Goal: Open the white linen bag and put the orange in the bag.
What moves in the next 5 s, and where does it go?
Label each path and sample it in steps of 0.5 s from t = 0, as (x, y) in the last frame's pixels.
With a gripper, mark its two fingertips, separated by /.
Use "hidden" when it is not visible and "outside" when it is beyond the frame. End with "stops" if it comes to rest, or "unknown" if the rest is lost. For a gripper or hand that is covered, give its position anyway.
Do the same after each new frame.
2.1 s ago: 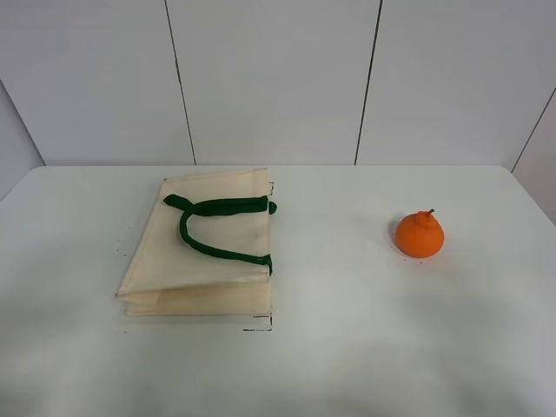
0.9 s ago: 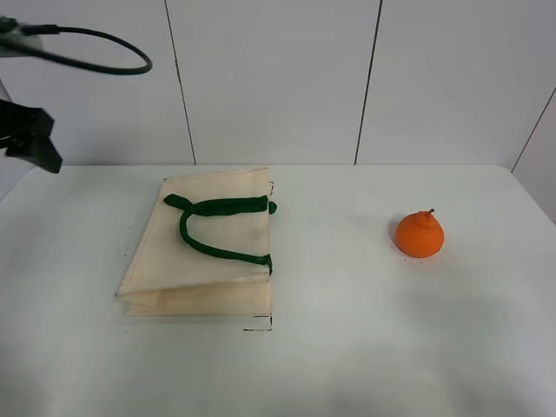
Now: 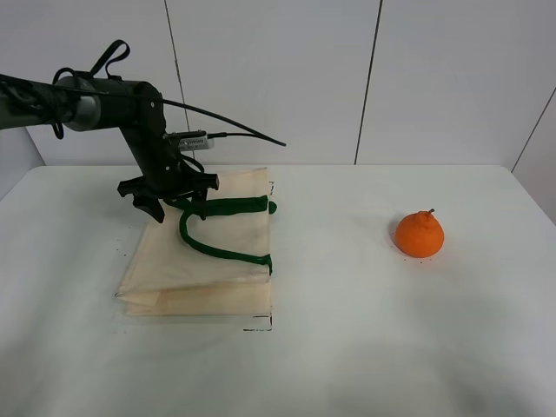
white linen bag with green handles: (204, 246) (204, 246) (202, 238) (199, 230) (200, 218) (203, 213) (203, 213) stops
orange: (420, 235) (420, 235) (420, 235) (420, 235) (420, 235) (420, 235) (420, 232) (421, 229) (382, 146) (269, 141) (222, 189)
left gripper: (161, 222)/(204, 219) (163, 242)/(204, 240) (162, 178)/(190, 177) (161, 115)/(176, 115) (153, 66)/(162, 65) (148, 56)/(158, 53) stops
right gripper: outside outside outside outside (536, 257)/(554, 257) (460, 207)/(505, 206) (417, 196)/(463, 192) (412, 221)/(440, 212) (372, 147)/(400, 139) (258, 143)/(289, 135) (233, 176)/(271, 168)

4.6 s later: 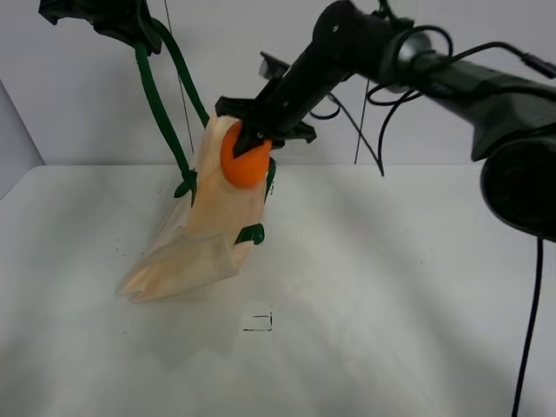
white linen bag with green handles: (203, 213) (208, 215) (211, 217) (211, 217) (211, 217) (211, 217) (211, 217) (211, 217) (211, 222) (212, 231) (213, 233)
orange: (245, 155) (217, 197) (195, 229) (195, 229) (195, 229) (195, 229) (195, 229) (195, 229) (195, 229) hidden hidden
left gripper: (149, 56)/(158, 53) (149, 56)/(159, 53) (149, 56)/(159, 54) (151, 56)/(161, 54) (151, 56)/(161, 54) (151, 56)/(161, 54) (151, 56)/(161, 54) (151, 56)/(161, 54) (162, 80)/(172, 78) (186, 144)/(203, 142) (181, 182)/(217, 179)
right gripper: (235, 157)/(265, 149) (232, 180)/(273, 173) (248, 194)/(296, 186) (322, 177)/(370, 168) (398, 168)/(448, 167) (438, 209)/(502, 206) (507, 293)/(547, 291) (554, 359)/(554, 359) outside outside outside

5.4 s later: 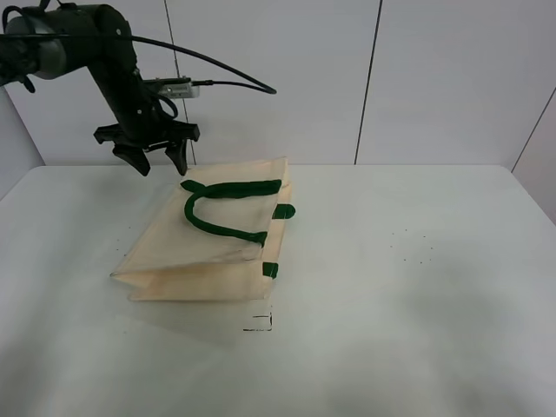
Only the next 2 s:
left gripper: (145, 175)/(183, 175) (77, 175)/(117, 172) (20, 214)/(72, 211) outside outside

